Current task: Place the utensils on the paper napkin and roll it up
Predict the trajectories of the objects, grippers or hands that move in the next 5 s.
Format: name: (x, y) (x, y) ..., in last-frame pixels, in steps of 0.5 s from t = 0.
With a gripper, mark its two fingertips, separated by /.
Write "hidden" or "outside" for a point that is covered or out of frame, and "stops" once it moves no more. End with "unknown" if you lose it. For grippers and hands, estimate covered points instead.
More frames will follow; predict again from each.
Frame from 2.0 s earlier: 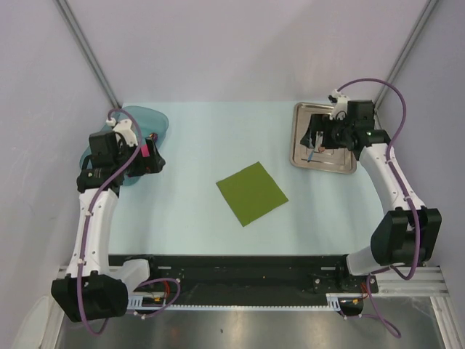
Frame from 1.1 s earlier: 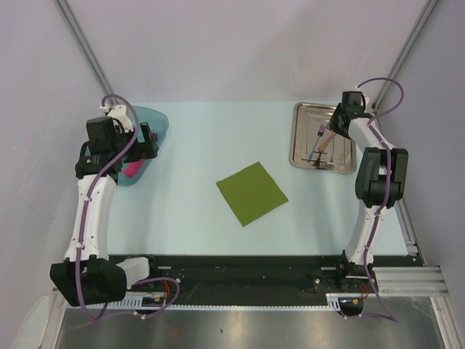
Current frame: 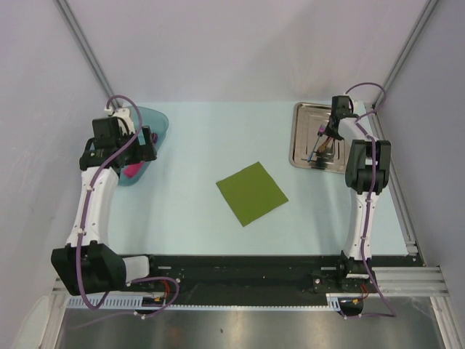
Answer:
iridescent knife: (329, 140) (336, 145) (337, 151) (336, 150) (334, 149) (332, 135) (294, 149) (264, 164) (258, 175) stops
robot's left gripper: (130, 157)/(155, 152) (130, 156)/(155, 152) (131, 156)/(156, 152) (131, 155)/(156, 151) (131, 155)/(156, 151) (130, 152)/(155, 148) (123, 156)/(148, 148) (119, 163)/(143, 153) (120, 166)/(144, 155) stops
robot's right gripper: (331, 136)/(336, 138) (335, 147)/(336, 148) (334, 160)/(340, 161) (332, 160)/(338, 160) (335, 159)/(336, 159) (334, 142)/(335, 143) (289, 161)/(291, 161) (262, 173)/(263, 173) (259, 179)/(260, 179) stops

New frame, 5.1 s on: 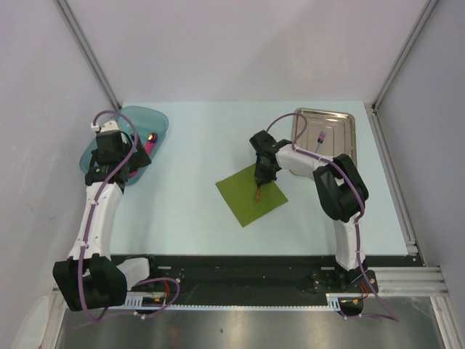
iridescent fork: (317, 150) (317, 150) (317, 150) (317, 150) (317, 150) (316, 150) (314, 146) (310, 138) (283, 128) (254, 121) (247, 126)
robot's left gripper: (119, 168)/(144, 157) (119, 168)/(144, 157) (119, 168)/(144, 158) (120, 167)/(144, 157) (116, 151)/(142, 142) (120, 150)/(145, 142) (125, 145)/(151, 140) (144, 128)/(167, 129) (190, 105)/(202, 113) (242, 113)/(246, 118) (243, 110)/(245, 114)
robot's right gripper: (259, 183)/(260, 183) (258, 184)/(260, 184) (258, 185)/(260, 185) (255, 181)/(265, 183) (308, 137)/(320, 142) (315, 146)/(325, 150) (317, 147)/(320, 149) (314, 140)/(314, 140) (292, 89)/(292, 89) (252, 118)/(252, 118) (244, 125)/(244, 125)

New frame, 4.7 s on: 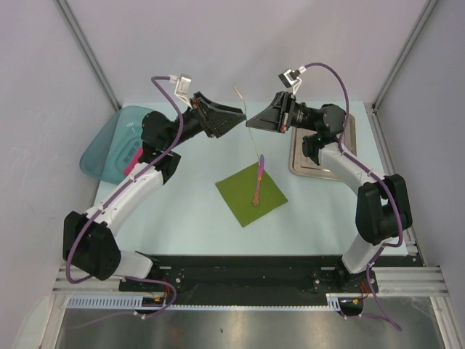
iridescent fork: (248, 125) (247, 127) (246, 127) (247, 133) (251, 160) (250, 172) (252, 173) (252, 176) stops
robot's left gripper: (242, 110)/(245, 115) (244, 111)/(245, 114) (244, 114)/(245, 115) (246, 120)/(246, 120) (253, 151)/(253, 151) (252, 165)/(252, 165) (256, 161)/(256, 161) (254, 167)/(254, 167) (254, 171)/(254, 171) (252, 170)/(255, 171) (237, 158)/(247, 170)
robot's right gripper: (247, 122)/(247, 122) (244, 125)/(244, 125) (244, 125)/(244, 125) (267, 113)/(263, 114) (300, 122)/(319, 123) (311, 131)/(333, 131) (308, 134)/(327, 133) (306, 136)/(325, 135) (305, 137)/(324, 137) (304, 137)/(323, 137) (299, 139)/(316, 139)

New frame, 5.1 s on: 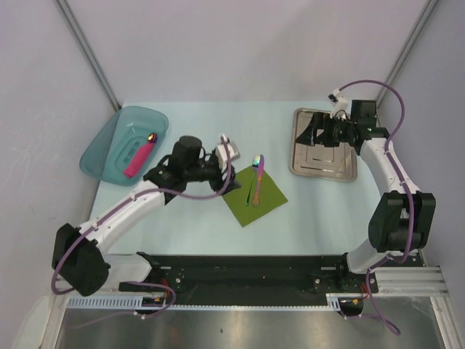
robot's left gripper: (235, 170)/(242, 186) (243, 221)/(241, 228) (245, 223)/(242, 230) (246, 224)/(246, 224) (254, 225)/(254, 225) (257, 201)/(257, 201) (256, 196)/(256, 196) (257, 194)/(257, 194) (256, 193)/(256, 193) (249, 175)/(252, 180) (257, 197)/(258, 196)
robot's right gripper: (296, 141)/(313, 141) (287, 149)/(303, 150) (288, 150)/(304, 151) (291, 149)/(307, 151) (291, 149)/(306, 152) (286, 155)/(300, 159) (272, 173)/(279, 176) (265, 194)/(269, 196) (264, 202)/(267, 204) stops

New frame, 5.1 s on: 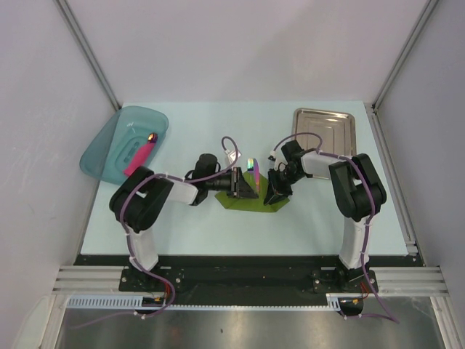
green paper napkin: (252, 193) (252, 193) (252, 193) (252, 193) (251, 193) (249, 193) (250, 193) (249, 193) (248, 192) (244, 192) (243, 192)
robot's right gripper: (265, 203)/(267, 204) (265, 203)/(267, 204) (263, 197)/(271, 198) (282, 189)/(295, 193) (272, 196)/(283, 202) (268, 192)/(274, 197) (269, 193)/(279, 197) (263, 197)/(272, 204) (267, 198)/(274, 203) (266, 195)/(266, 195) (258, 198)/(258, 198)

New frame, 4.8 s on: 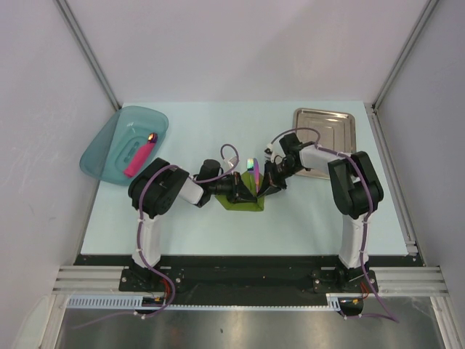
robot's left gripper: (256, 199)/(257, 199) (253, 194)/(255, 193) (248, 196)/(248, 196) (245, 201)/(245, 201) (242, 198)/(244, 197) (229, 186)/(233, 183) (234, 182)/(236, 180) (242, 192)/(242, 192) (241, 197)/(242, 196) (241, 197)/(241, 197) (237, 190)/(242, 187)
robot's right gripper: (258, 196)/(258, 196) (258, 199)/(258, 199) (255, 200)/(255, 200) (249, 199)/(249, 199) (246, 200)/(250, 200) (239, 196)/(249, 199) (239, 196)/(247, 198) (239, 196)/(247, 198) (239, 195)/(246, 197) (254, 183)/(254, 183) (255, 194)/(255, 194)

